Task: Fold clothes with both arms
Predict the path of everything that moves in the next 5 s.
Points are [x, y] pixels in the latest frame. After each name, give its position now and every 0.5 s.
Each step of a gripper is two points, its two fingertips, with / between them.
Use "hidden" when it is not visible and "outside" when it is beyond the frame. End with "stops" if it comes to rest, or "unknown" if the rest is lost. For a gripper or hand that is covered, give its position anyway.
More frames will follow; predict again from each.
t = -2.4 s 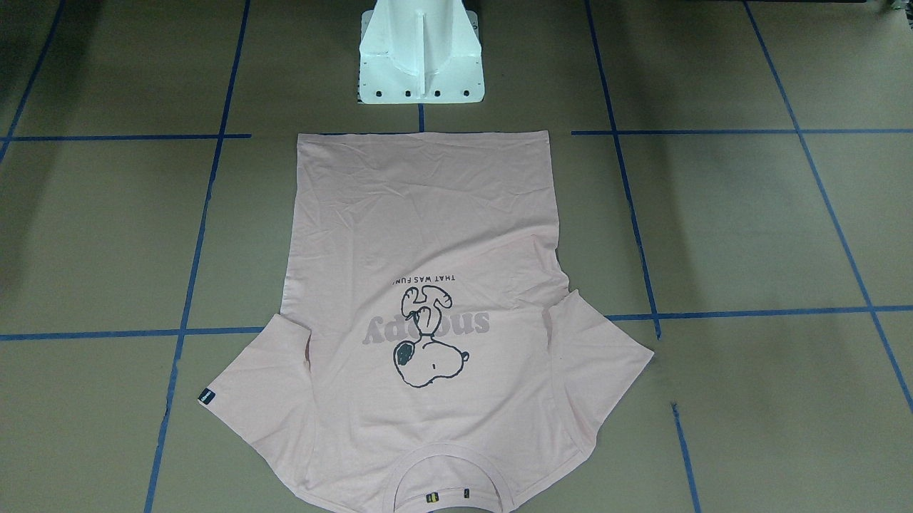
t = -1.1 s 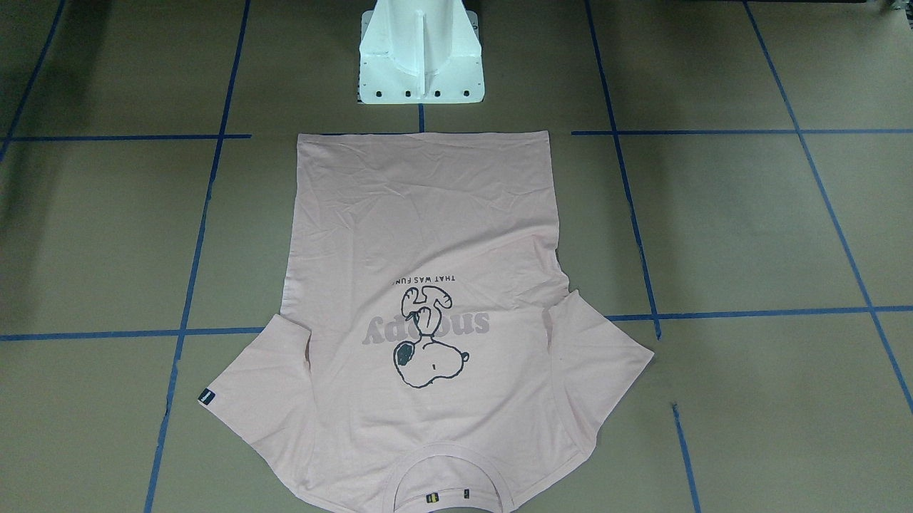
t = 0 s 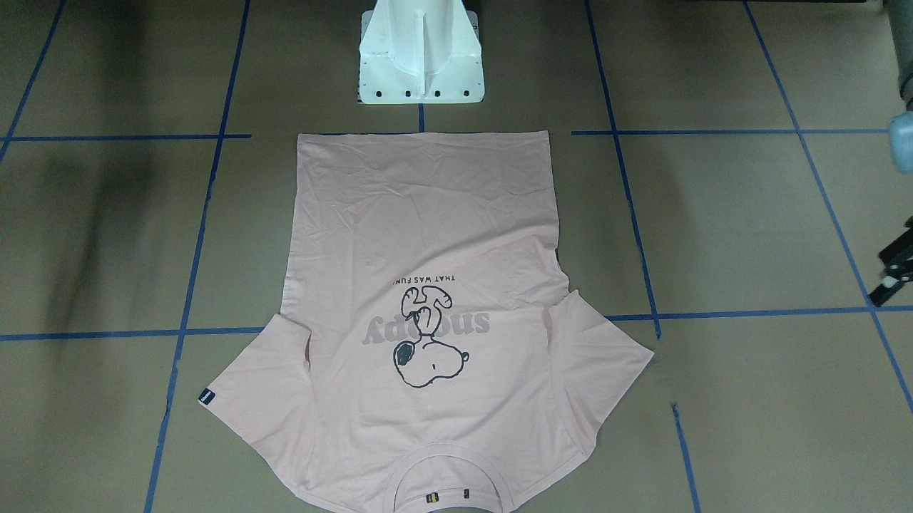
robot's left gripper: outside/[880, 304] [874, 342]/[810, 313] [866, 343]/[802, 313] stops
robot's right gripper: outside [142, 406]/[82, 411] [209, 404]/[169, 405] [223, 410]/[187, 411] [225, 407]/[190, 407] [225, 406]/[195, 406] [228, 403]/[199, 403] [215, 404]/[215, 404] [240, 395]/[238, 395] [321, 385]/[320, 385] [370, 387]/[344, 382]

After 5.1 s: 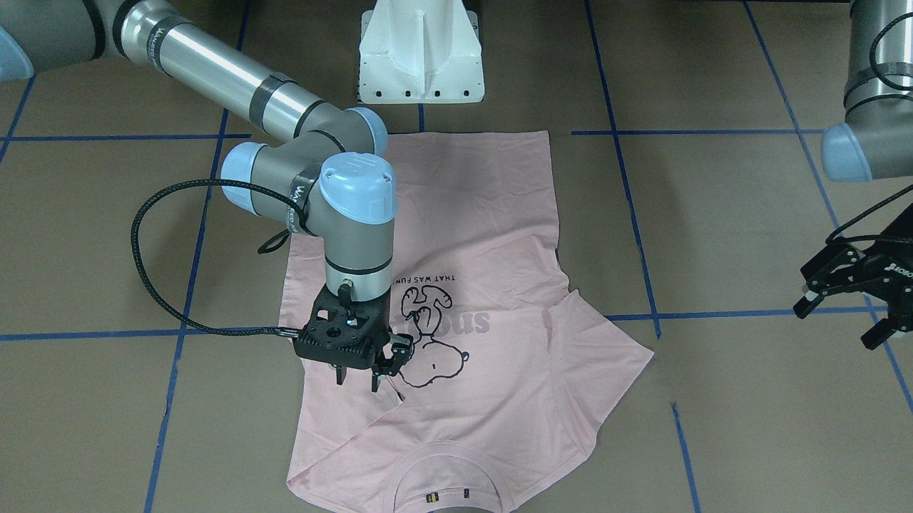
robot's left gripper: [863, 344]/[799, 315] [817, 349]/[756, 326] [740, 351]/[690, 342] [690, 360]/[655, 360] [668, 362]/[639, 363] [662, 361]/[637, 361] [648, 358]/[637, 358] [641, 356]/[640, 356] [643, 362]/[642, 361] [572, 347]/[571, 347] [521, 360]/[520, 360]
robot's right gripper: [374, 387]/[344, 381] [371, 394]/[306, 389] [194, 397]/[120, 411] [134, 386]/[58, 405] [130, 384]/[54, 403] stops

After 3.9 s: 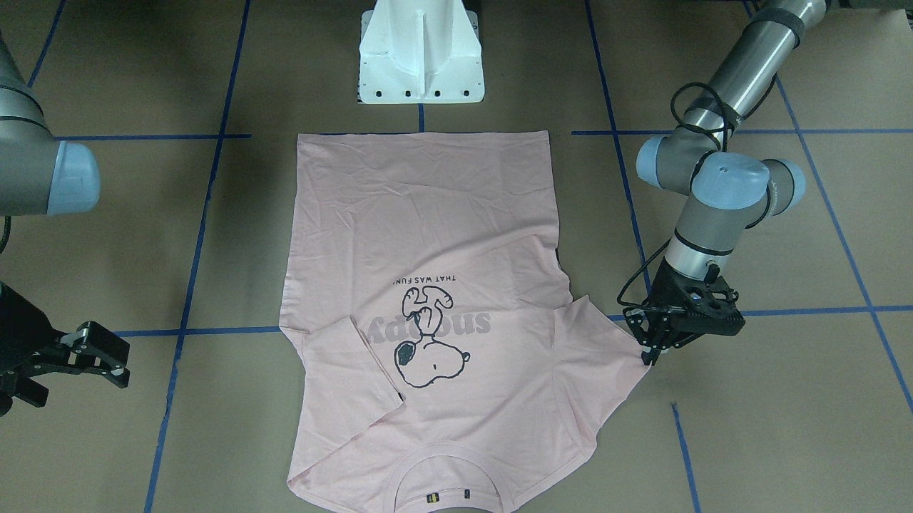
robot's left gripper: [647, 362]/[647, 362] [585, 349]/[584, 349] [523, 358]/[523, 358] [521, 349]/[494, 348] [547, 277]/[490, 265] [547, 185]/[496, 169] [532, 142]/[493, 137] [542, 139]/[518, 140] [549, 141]/[526, 143] stops
robot's right gripper: [126, 381]/[50, 399] [126, 382]/[50, 400] [128, 382]/[53, 399] [146, 369]/[72, 386] [257, 261]/[197, 269] [298, 150]/[248, 152] [317, 124]/[275, 122] stops

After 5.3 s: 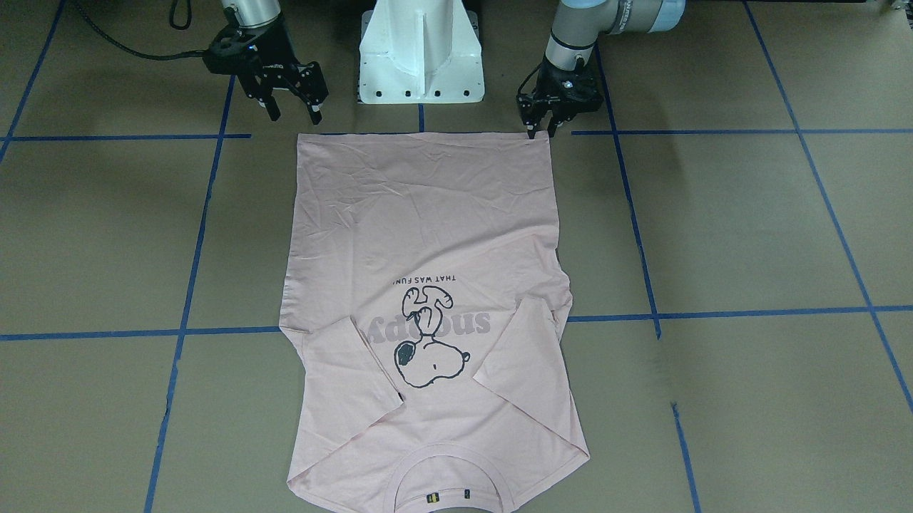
pink Snoopy T-shirt: [429, 326] [429, 326] [429, 326] [429, 326] [429, 326] [429, 326] [429, 326] [429, 326] [429, 320] [426, 277] [424, 233]
robot's left gripper: [548, 136]/[530, 137] [546, 136]/[531, 137] [541, 137]/[536, 137] [538, 136]/[537, 136] [533, 133]/[533, 133] [533, 133]/[532, 133] [532, 132]/[531, 132] [532, 132]/[531, 132] [532, 132]/[531, 132] [523, 113]/[523, 113] [518, 13]/[517, 13]
robot's right gripper: [317, 123]/[279, 120] [317, 123]/[278, 120] [317, 123]/[279, 120] [317, 125]/[280, 121] [319, 132]/[288, 127] [319, 134]/[294, 130] [318, 137]/[293, 132] [321, 142]/[299, 138] [310, 147]/[306, 147] [308, 135]/[307, 135] [280, 45]/[279, 45]

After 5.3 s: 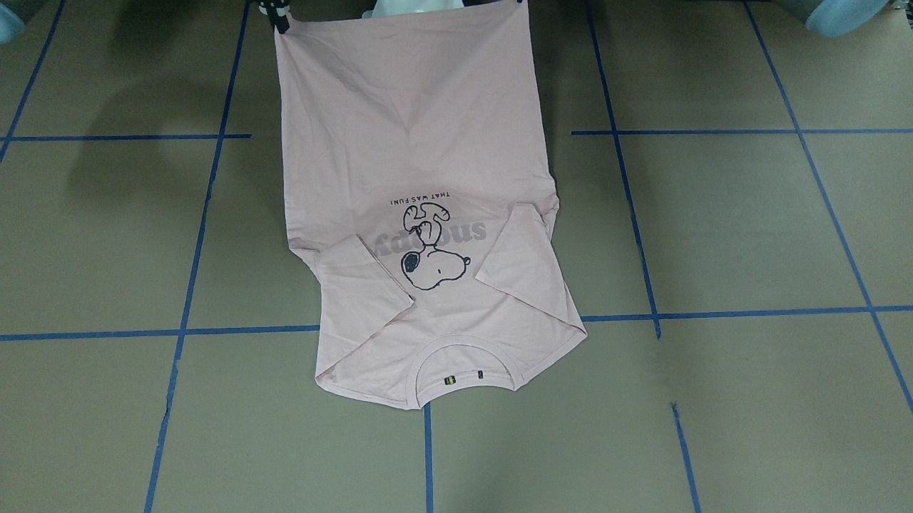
pink Snoopy T-shirt: [422, 204] [432, 241] [443, 279] [445, 296] [445, 306] stops
robot's left gripper: [521, 5]/[520, 5] [546, 119]/[545, 119] [577, 227]/[576, 227] [615, 343]/[612, 343] [652, 360]/[610, 357] [653, 316]/[599, 307] [614, 230]/[569, 222] [570, 207]/[545, 205] [564, 205]/[540, 203] stops
robot's right gripper: [285, 36]/[284, 36] [303, 147]/[302, 147] [294, 254]/[293, 254] [293, 365]/[290, 364] [299, 391]/[259, 381] [305, 366]/[247, 361] [300, 352]/[241, 350] stops

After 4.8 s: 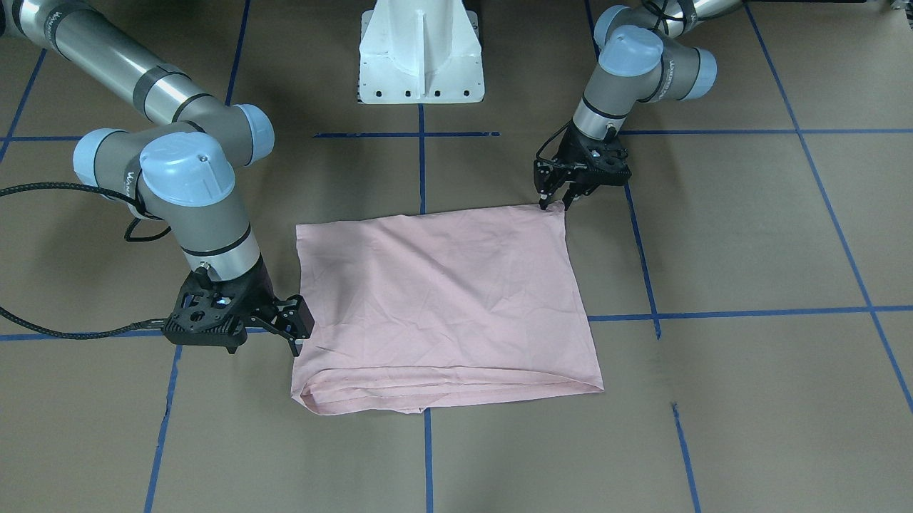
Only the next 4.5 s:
pink Snoopy T-shirt: [445, 311] [445, 311] [457, 317] [496, 337] [525, 366] [536, 382] stops
robot's left gripper: [562, 209]/[541, 208] [553, 210]/[551, 210] [571, 225]/[570, 225] [648, 304]/[647, 304] [698, 419]/[697, 419] [736, 452]/[718, 450] [809, 445]/[742, 426] stops
robot's right gripper: [298, 352]/[239, 349] [297, 352]/[238, 350] [311, 343]/[259, 344] [341, 330]/[288, 340] [345, 326]/[290, 340] [348, 326]/[289, 339] [405, 335]/[347, 342] [453, 328]/[400, 325] [454, 316]/[413, 309] [446, 311]/[410, 303]

